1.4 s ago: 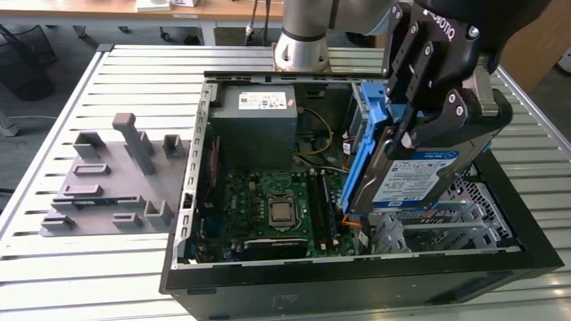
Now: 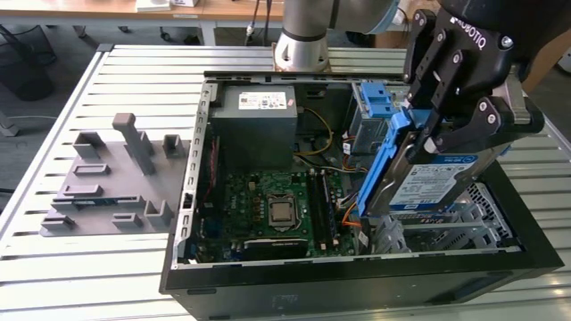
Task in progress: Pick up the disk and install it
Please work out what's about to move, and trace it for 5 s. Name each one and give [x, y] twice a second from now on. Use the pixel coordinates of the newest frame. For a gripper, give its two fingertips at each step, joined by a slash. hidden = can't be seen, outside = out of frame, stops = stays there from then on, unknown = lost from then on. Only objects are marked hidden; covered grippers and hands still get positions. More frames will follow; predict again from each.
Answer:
hard disk in blue caddy: [434, 161] [438, 165] [446, 166] [455, 167] [461, 166] [466, 166] [468, 165] stops
gripper: [407, 137]/[416, 159] [410, 140]/[420, 163] [419, 142]/[429, 164] [429, 142]/[440, 164] [437, 142]/[448, 164] [444, 141]/[456, 163] [448, 141]/[459, 162] [451, 140]/[462, 162] stops

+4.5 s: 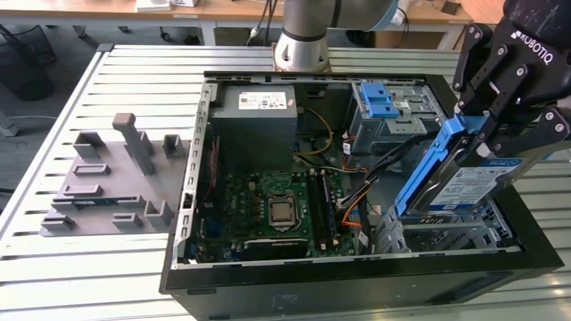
hard disk in blue caddy: [473, 165] [472, 166] [471, 168] [471, 169] [470, 171] [469, 173] [468, 175] [467, 177] [466, 179] [465, 181] [463, 183]
gripper: [454, 141]/[466, 162] [453, 143]/[465, 164] [452, 145]/[463, 166] [451, 147]/[462, 168] [449, 149]/[460, 170] [450, 149]/[460, 170] [449, 149]/[460, 170] [449, 151]/[460, 172] [447, 154]/[458, 175] [445, 156]/[455, 177] [443, 159]/[453, 180]

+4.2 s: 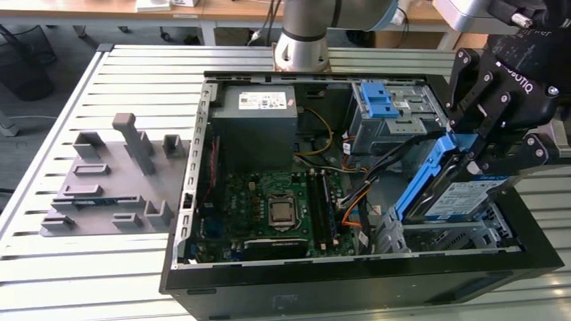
hard disk in blue caddy: [466, 179] [464, 182] [463, 184] [461, 186] [460, 189] [458, 190] [457, 192] [456, 194] [454, 196] [453, 198] [452, 200]
gripper: [446, 155]/[457, 176] [444, 158]/[454, 178] [442, 160]/[452, 181] [441, 162]/[451, 183] [439, 165]/[449, 185] [438, 167]/[447, 187] [436, 169]/[446, 189] [435, 171]/[444, 191] [433, 173]/[442, 193] [432, 175]/[441, 195] [430, 177]/[439, 197]

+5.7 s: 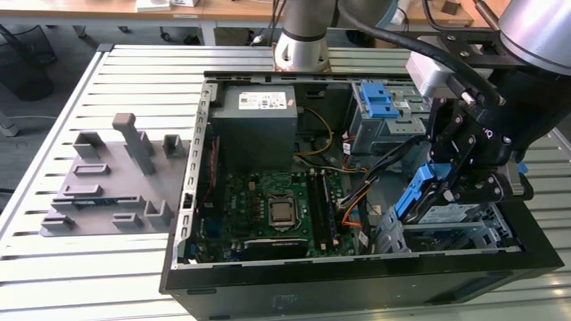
hard disk in blue caddy: [450, 203] [448, 206] [447, 207] [445, 210] [444, 211] [443, 212] [442, 213] [441, 214] [439, 218] [436, 222] [432, 226]
gripper: [428, 180]/[437, 200] [426, 182]/[435, 202] [425, 184]/[433, 204] [423, 186]/[432, 206] [422, 188]/[430, 207] [421, 190]/[429, 209] [420, 191]/[427, 211] stops

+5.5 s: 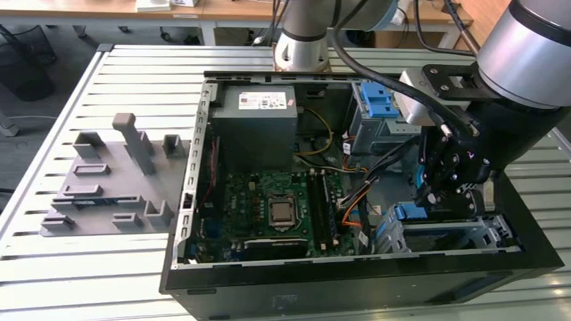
gripper: [421, 198]/[424, 206] [422, 202]/[423, 202] [422, 202]/[423, 202] [422, 202]/[423, 202] [424, 202]/[424, 202] [431, 201]/[431, 202] [439, 201]/[439, 201] [448, 200]/[448, 201] [451, 200]/[451, 200] [453, 196]/[453, 196] [456, 192]/[456, 193]

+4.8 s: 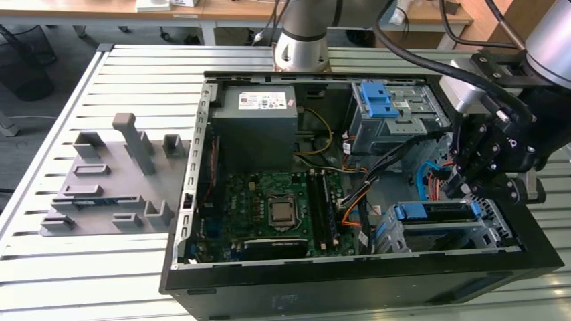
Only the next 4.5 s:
gripper: [454, 194]/[454, 194] [459, 191]/[459, 191] [466, 188]/[466, 189] [470, 186]/[470, 187] [468, 181]/[468, 181] [466, 174]/[466, 174] [464, 169]/[464, 169] [462, 164]/[462, 164] [461, 160]/[461, 160] [460, 158]/[460, 159]

